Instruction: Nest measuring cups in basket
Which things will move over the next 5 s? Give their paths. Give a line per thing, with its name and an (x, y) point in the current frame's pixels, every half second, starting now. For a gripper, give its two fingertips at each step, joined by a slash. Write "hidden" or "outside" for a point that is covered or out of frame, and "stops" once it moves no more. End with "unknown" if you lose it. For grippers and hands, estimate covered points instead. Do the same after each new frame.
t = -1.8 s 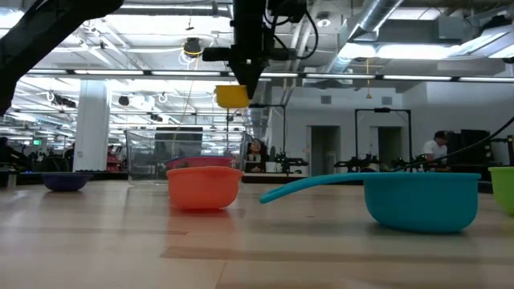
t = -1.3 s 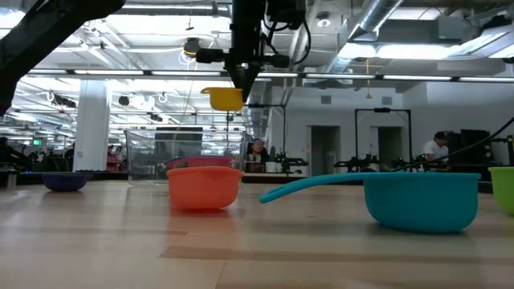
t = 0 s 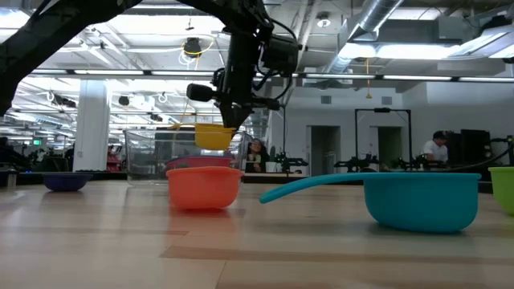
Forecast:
yellow measuring cup: (211, 136) (211, 143) (210, 158) (218, 165) (232, 165) (241, 165) (239, 165) (237, 165) (231, 165) (225, 165) (220, 165)
pink measuring cup: (207, 169) (207, 169) (208, 169) (217, 169) (232, 169) (240, 169) (239, 169) (237, 169) (231, 169) (225, 169) (220, 169)
clear plastic basket: (187, 157) (187, 157) (189, 157) (202, 158) (222, 158) (234, 158) (232, 158) (229, 158) (223, 158) (216, 159) (211, 159)
robot's left gripper: (228, 139)/(228, 139) (224, 140)/(229, 140) (219, 140)/(226, 141) (269, 107)/(275, 107) (283, 56)/(284, 56) (323, 126)/(323, 126) (324, 138)/(324, 138) (296, 145)/(296, 145) (299, 141)/(299, 141) (282, 68)/(282, 68) (169, 44)/(169, 44)
robot's right gripper: outside outside outside outside (490, 5)/(489, 8) outside outside outside outside outside (497, 17)/(495, 18)

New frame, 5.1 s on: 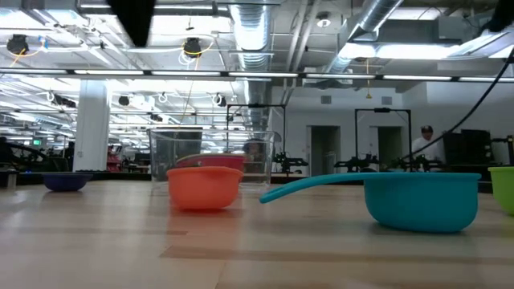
green measuring cup: (506, 190) (506, 190) (502, 190) (496, 190) (488, 190) stops
robot's left gripper: (144, 50)/(144, 50) (150, 42)/(150, 42) (155, 42)/(155, 42) (162, 43)/(162, 43) (166, 41)/(166, 41) outside (417, 15)/(417, 15) (469, 54)/(481, 48) (448, 115)/(470, 109) (453, 156)/(478, 153) (455, 182)/(480, 182)
robot's right gripper: (502, 33)/(502, 34) outside outside (475, 183)/(476, 184) (496, 164)/(497, 164) (472, 41)/(472, 42) outside outside outside outside outside

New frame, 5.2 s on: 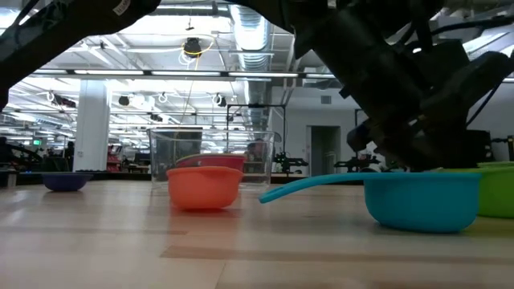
green measuring cup: (483, 189) (455, 184) (385, 152) (242, 55) (213, 106) (218, 119) (221, 133) (221, 144) (220, 156) (220, 162) (220, 162)
robot's left gripper: (455, 181)/(480, 181) (428, 188)/(446, 192) (389, 146)/(389, 146) (252, 59)/(251, 59) (223, 108)/(222, 108) (231, 122)/(231, 122) (234, 134)/(234, 134) (233, 142)/(233, 143) (234, 146)/(231, 148) (235, 120)/(232, 120) (248, 81)/(244, 74)

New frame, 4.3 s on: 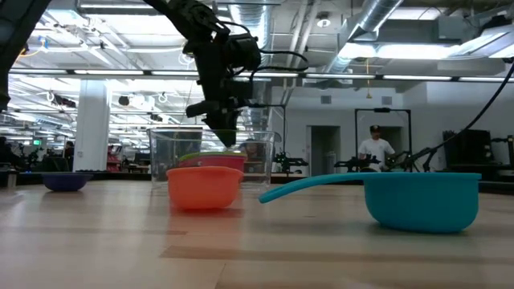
teal measuring cup: (408, 199) (408, 199) (408, 199) (408, 199) (408, 199) (408, 200) (422, 155) (428, 67) (318, 96) (209, 125) (219, 141)
robot's left gripper: (233, 144)/(229, 146) (235, 80)/(233, 73) (319, 74)/(322, 67) (364, 124)/(378, 113) (376, 165)/(393, 159) (380, 175)/(397, 169) (379, 219)/(396, 218) (441, 42)/(442, 42) (214, 68)/(214, 68) (216, 129)/(215, 129) (228, 144)/(228, 144)

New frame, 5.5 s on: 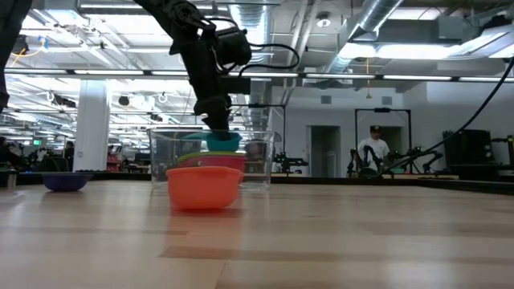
teal measuring cup: (221, 142) (221, 148) (220, 154) (220, 158) stops
robot's left gripper: (229, 146)/(229, 146) (230, 146)/(230, 146) (222, 148)/(221, 149) (237, 104)/(237, 102) (219, 58)/(216, 51) (81, 54)/(70, 50) outside (111, 10)/(108, 5) (130, 28)/(129, 25) (136, 70)/(135, 69) (152, 98)/(148, 94)
robot's right gripper: outside outside outside outside outside (357, 6)/(358, 7) (208, 31)/(210, 32) (186, 34)/(187, 36) (199, 42)/(200, 44) (217, 51)/(220, 53) (201, 90)/(212, 100)

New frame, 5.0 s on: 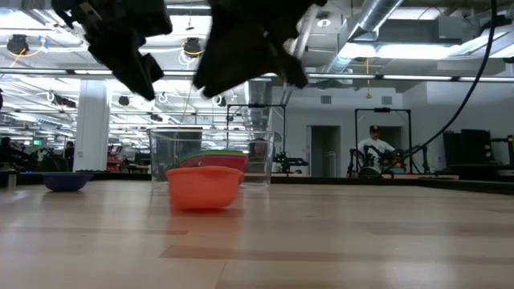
orange measuring cup: (204, 187) (204, 187) (203, 186) (199, 184) (195, 181) (209, 147) (236, 91) (253, 69) (243, 77) (229, 91) (215, 113)
robot's left gripper: (152, 98)/(148, 94) (155, 98)/(150, 93) (150, 102)/(144, 97) (148, 103)/(143, 98) (148, 103)/(143, 98) (148, 104)/(143, 99) (157, 107)/(153, 104) (170, 85)/(167, 82) (169, 78)/(166, 75) (171, 76)/(169, 73) (175, 73)/(174, 69)
robot's right gripper: (201, 90)/(212, 100) (216, 148)/(233, 156) (215, 162)/(232, 168) (223, 167)/(239, 173) (222, 190)/(238, 194) (208, 199)/(212, 200) (245, 113)/(246, 114) (264, 67)/(264, 68) (247, 85)/(248, 85) (233, 86)/(233, 86) (219, 122)/(219, 122)

